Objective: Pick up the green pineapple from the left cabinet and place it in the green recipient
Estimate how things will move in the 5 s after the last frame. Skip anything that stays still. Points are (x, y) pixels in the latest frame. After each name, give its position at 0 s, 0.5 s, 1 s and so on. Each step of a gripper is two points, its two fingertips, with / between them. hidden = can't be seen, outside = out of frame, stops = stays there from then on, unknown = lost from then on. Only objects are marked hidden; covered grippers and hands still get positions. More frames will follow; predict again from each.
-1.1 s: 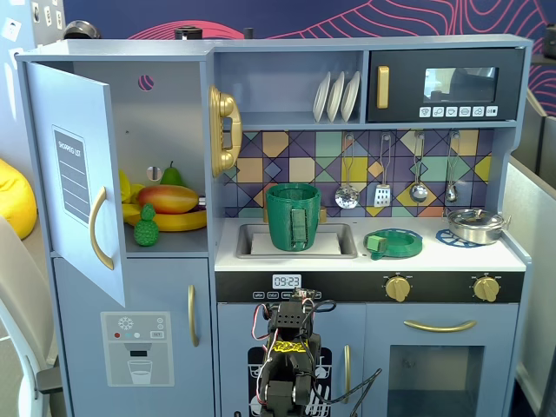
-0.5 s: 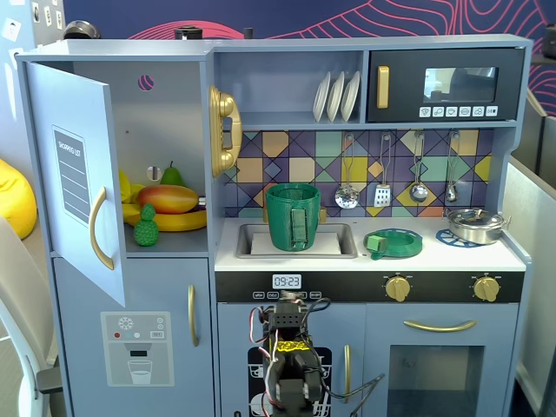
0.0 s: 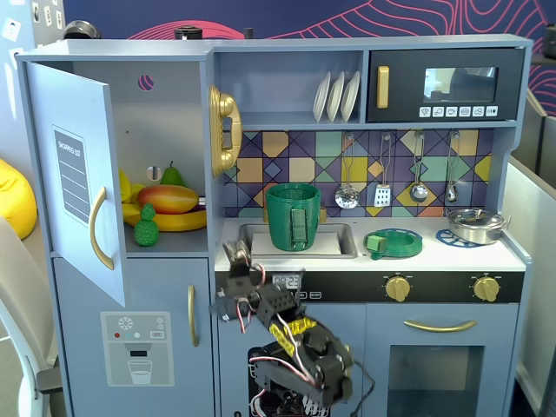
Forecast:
green toy pineapple: (146, 227) (146, 227) (146, 227) (146, 227) (146, 227) (146, 227) (148, 225) (154, 222) (186, 215) (237, 202) hidden
gripper: (219, 302)/(219, 302) (193, 255)/(186, 258) (171, 233)/(151, 239) (162, 221)/(137, 228) (164, 217)/(134, 225) (160, 215)/(130, 224) (153, 218)/(140, 223) (150, 218)/(142, 222) (184, 210)/(177, 216) (246, 188)/(238, 193) (288, 156)/(279, 158)

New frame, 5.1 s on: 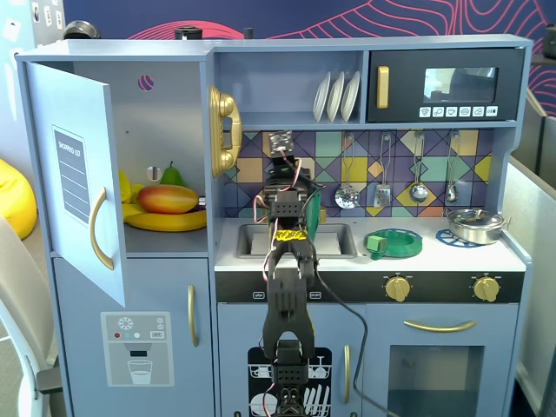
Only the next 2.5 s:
gripper: (294, 155)/(286, 156) (303, 152)/(285, 153) (303, 157)/(277, 158) (299, 274)/(270, 272) (301, 358)/(280, 353) (302, 381)/(286, 377)

